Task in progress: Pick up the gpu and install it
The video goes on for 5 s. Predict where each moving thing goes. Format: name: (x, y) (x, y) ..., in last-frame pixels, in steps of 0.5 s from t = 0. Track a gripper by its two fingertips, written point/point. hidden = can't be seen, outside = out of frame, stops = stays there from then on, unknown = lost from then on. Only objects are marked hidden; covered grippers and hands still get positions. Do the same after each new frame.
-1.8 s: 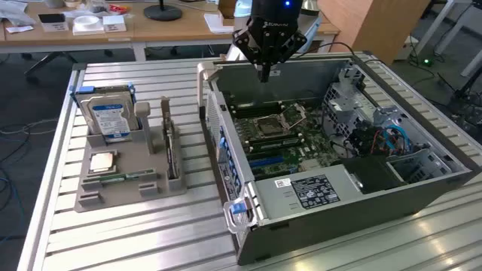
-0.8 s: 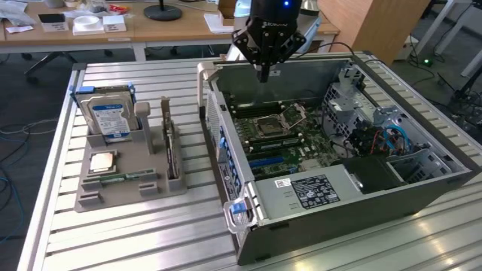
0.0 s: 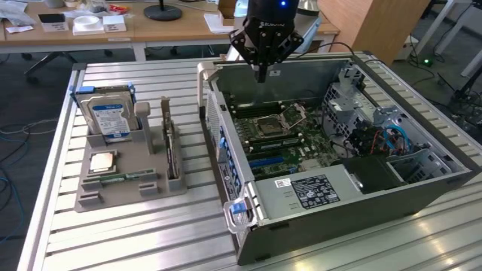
gripper: (259, 80)/(259, 80) (257, 80)/(257, 80) (255, 80)/(255, 80) (253, 81)/(253, 81) (251, 81)/(250, 81) (248, 81)/(248, 81) (246, 82)/(245, 82) (243, 82)/(242, 82) (240, 82)/(240, 82) (237, 82)/(237, 82) (233, 83)/(233, 83)

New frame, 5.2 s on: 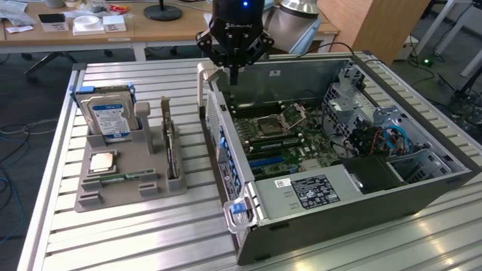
gripper: (232, 83)/(231, 83) (227, 83)/(226, 83) (222, 83)/(222, 83) (218, 83)/(218, 83) (214, 83)/(214, 83) (210, 83)/(210, 83) (207, 83)/(206, 83) (203, 83)/(203, 83) (200, 83)/(200, 83) (197, 83)/(197, 83) (196, 83)/(195, 84)

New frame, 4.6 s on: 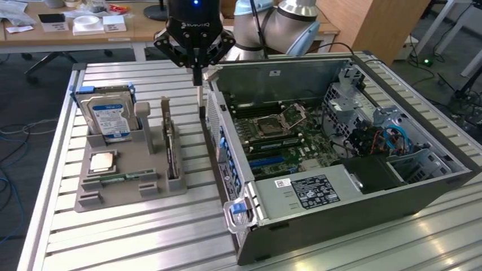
gripper: (197, 83)/(197, 83) (196, 83)/(195, 84) (196, 83)/(195, 84) (195, 84)/(195, 84) (191, 84)/(191, 84) (185, 85)/(185, 85) (180, 86)/(179, 86) (174, 87)/(174, 87) (169, 88)/(169, 88) (164, 89)/(163, 89) (162, 89)/(161, 89)

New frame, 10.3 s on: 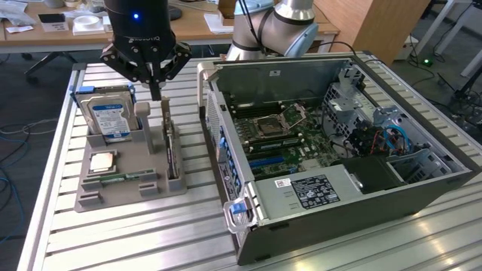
gripper: (157, 98)/(156, 98) (159, 98)/(154, 99) (165, 98)/(148, 99) (168, 97)/(145, 98) (168, 98)/(145, 100) (168, 101)/(146, 103) (168, 101)/(146, 103) (168, 102)/(146, 104) (169, 106)/(147, 107) (169, 110)/(148, 111) (170, 112)/(148, 114)

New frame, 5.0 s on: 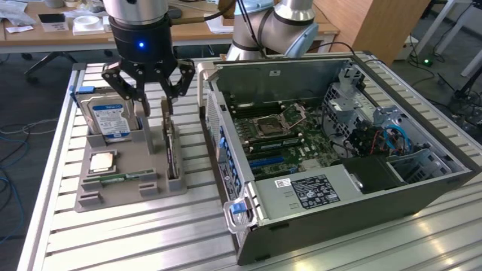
gripper: (170, 112)/(148, 114) (170, 112)/(148, 114) (170, 114)/(149, 116) (170, 116)/(149, 117) (171, 118)/(150, 120) (171, 121)/(150, 123) (172, 125)/(151, 126) (172, 128)/(152, 130) (172, 129)/(152, 130) (173, 131)/(153, 133) (174, 134)/(155, 135)

